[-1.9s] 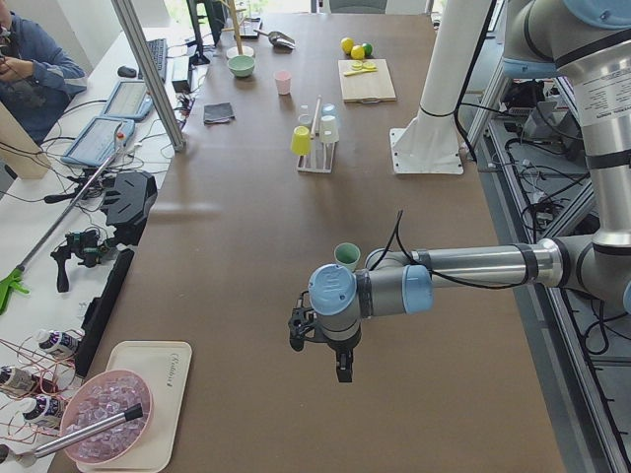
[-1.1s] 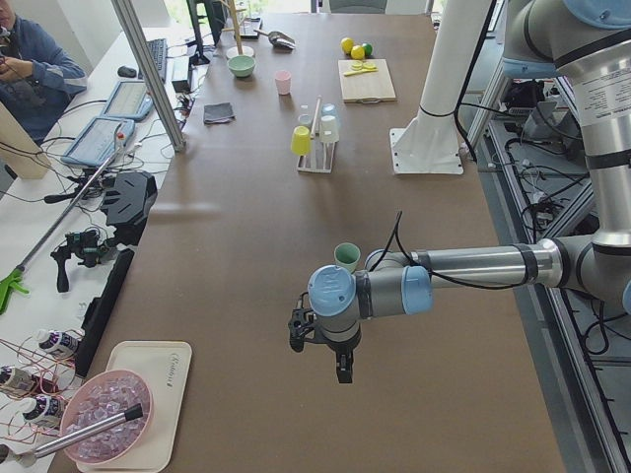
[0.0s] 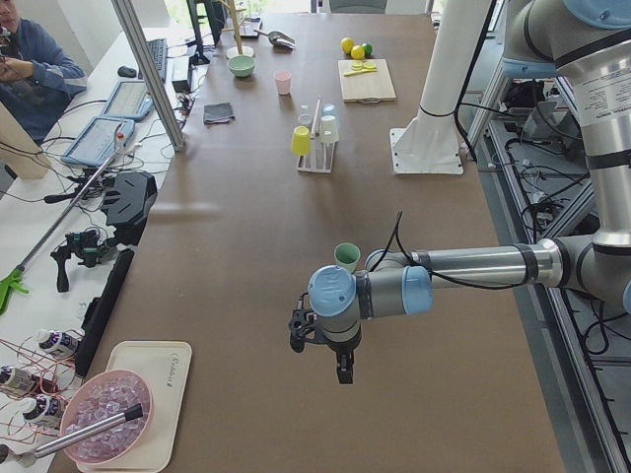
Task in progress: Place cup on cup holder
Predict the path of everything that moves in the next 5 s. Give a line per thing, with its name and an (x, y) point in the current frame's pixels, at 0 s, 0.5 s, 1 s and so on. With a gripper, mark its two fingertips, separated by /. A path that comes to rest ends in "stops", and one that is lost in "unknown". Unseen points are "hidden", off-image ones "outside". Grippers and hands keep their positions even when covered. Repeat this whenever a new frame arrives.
robot's left gripper: (348, 375)/(348, 338) (348, 376)/(348, 339) (346, 376)/(346, 339) (338, 371)/(340, 334) (340, 368)/(340, 331) (340, 369)/(340, 331) (340, 371)/(340, 333) (347, 383)/(347, 344) (345, 389)/(345, 351) (331, 373)/(332, 336) (299, 339)/(307, 304)
robot's right gripper: (320, 9)/(322, 1) (320, 8)/(322, 1) (319, 8)/(322, 1) (315, 8)/(317, 0) (302, 10)/(304, 3) (284, 22)/(286, 14) (261, 32)/(264, 24) (246, 37)/(249, 29) (244, 54)/(246, 46) (247, 66)/(247, 57) (246, 69)/(246, 61)

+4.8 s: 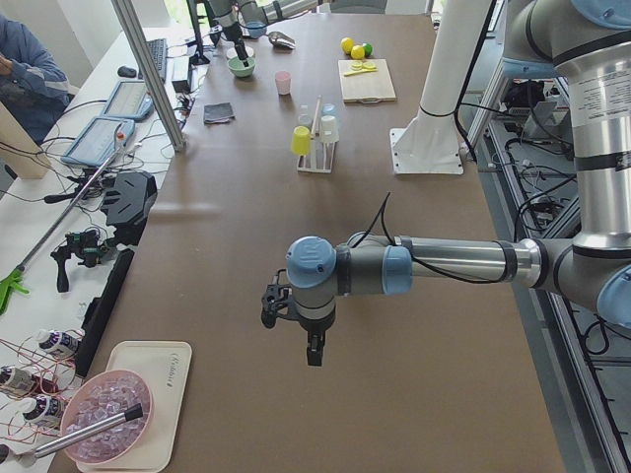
robot's left gripper: (315, 356)/(319, 320) (283, 317)/(295, 286) (290, 289)/(300, 262) (304, 270)/(313, 245) (314, 265)/(324, 242) (320, 264)/(330, 242) (326, 264)/(337, 243) (333, 267)/(344, 246) (338, 272)/(350, 251) (341, 272)/(352, 252) (344, 273)/(354, 253)
robot's right gripper: (247, 68)/(247, 60) (248, 73)/(248, 65) (253, 83)/(254, 73) (260, 87)/(261, 78) (267, 89)/(267, 79) (273, 90)/(273, 80) (277, 90)/(278, 80) (279, 92)/(279, 81) (281, 91)/(281, 81) (283, 93)/(282, 83) (286, 94)/(286, 84)

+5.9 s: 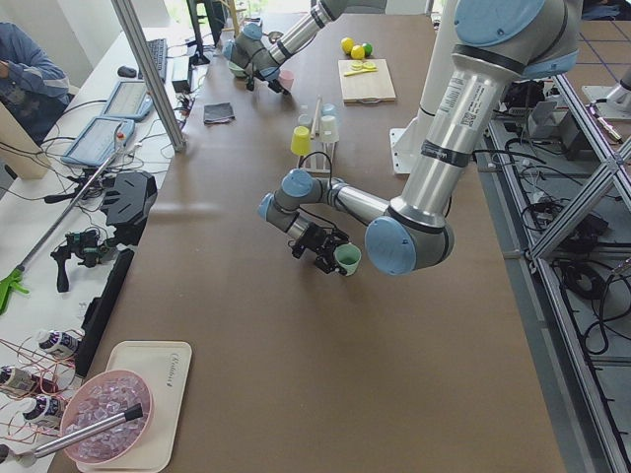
green cup: (347, 258) (347, 259) (348, 260) (345, 257) (338, 251) (330, 238) (317, 209) (304, 181) (306, 152) (319, 123) (324, 112)
pink cup: (285, 82) (285, 82) (285, 82) (284, 81) (284, 79) (279, 75) (268, 67) (258, 59) (256, 58) (260, 62) (262, 69)
robot's left gripper: (347, 274)/(356, 254) (349, 275)/(359, 255) (349, 277)/(358, 258) (351, 276)/(359, 260) (339, 270)/(347, 254) (327, 256)/(337, 241) (308, 219)/(317, 203) (296, 191)/(307, 176) (296, 164)/(308, 150) (309, 129)/(321, 119) (320, 118)/(332, 110)
robot's right gripper: (288, 94)/(287, 84) (288, 94)/(287, 84) (288, 94)/(287, 83) (289, 93)/(288, 83) (290, 92)/(289, 84) (287, 89)/(286, 82) (273, 82)/(272, 75) (260, 73)/(258, 66) (258, 68)/(256, 61) (261, 73)/(259, 67) (258, 79)/(254, 74)

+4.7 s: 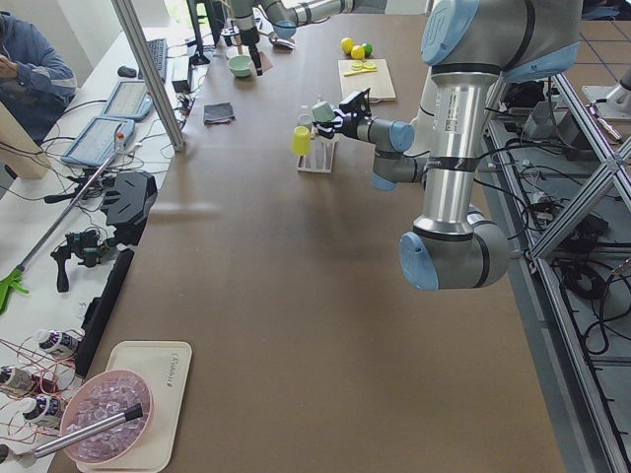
green cup: (323, 113) (324, 112) (326, 110) (325, 111) (322, 116) (322, 118) (321, 119) (323, 124) (325, 137) (326, 143) (326, 143)
pink cup: (261, 63) (262, 71) (262, 80) (264, 84) (270, 79) (273, 81) (278, 86) (283, 89) (289, 89) (293, 91) (295, 92)
robot's left gripper: (314, 124)/(327, 114) (321, 117)/(333, 109) (321, 118)/(332, 110) (317, 119)/(328, 111) (314, 125)/(324, 116) (313, 127)/(323, 118) (313, 129)/(323, 120) (313, 132)/(327, 119) (312, 125)/(327, 112) (299, 117)/(315, 104) (265, 135)/(281, 122)
robot's right gripper: (260, 76)/(257, 70) (258, 80)/(253, 75) (257, 89)/(252, 84) (260, 91)/(254, 88) (268, 81)/(258, 82) (273, 82)/(262, 84) (276, 89)/(265, 92) (288, 90)/(276, 94) (293, 88)/(280, 93) (295, 93)/(282, 98) (295, 95)/(283, 100)

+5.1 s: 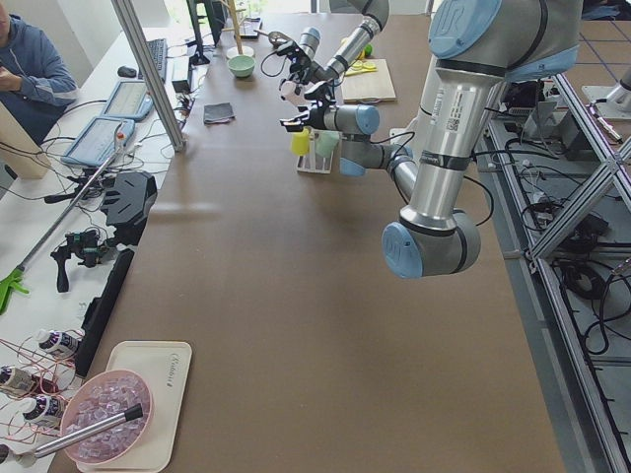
robot's left gripper: (262, 139)/(278, 125) (252, 200)/(263, 179) (263, 270)/(262, 242) (288, 314)/(284, 283) (302, 343)/(301, 308) (322, 363)/(317, 326) (316, 361)/(314, 325) (308, 357)/(311, 321) (307, 354)/(311, 318) (315, 362)/(317, 325) (314, 362)/(316, 325)

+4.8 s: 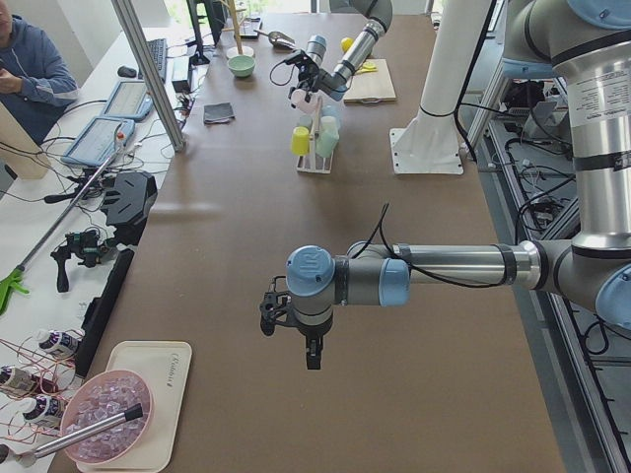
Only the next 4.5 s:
pink cup: (304, 102) (304, 102) (304, 102) (304, 107) (305, 112) stops
robot's right gripper: (305, 102)/(293, 107) (306, 102)/(293, 107) (305, 102)/(293, 107) (308, 98)/(291, 105) (306, 96)/(289, 103) (286, 81)/(270, 86) (267, 69)/(256, 69) (272, 62)/(268, 58) (291, 60)/(290, 51) (304, 45)/(305, 35)

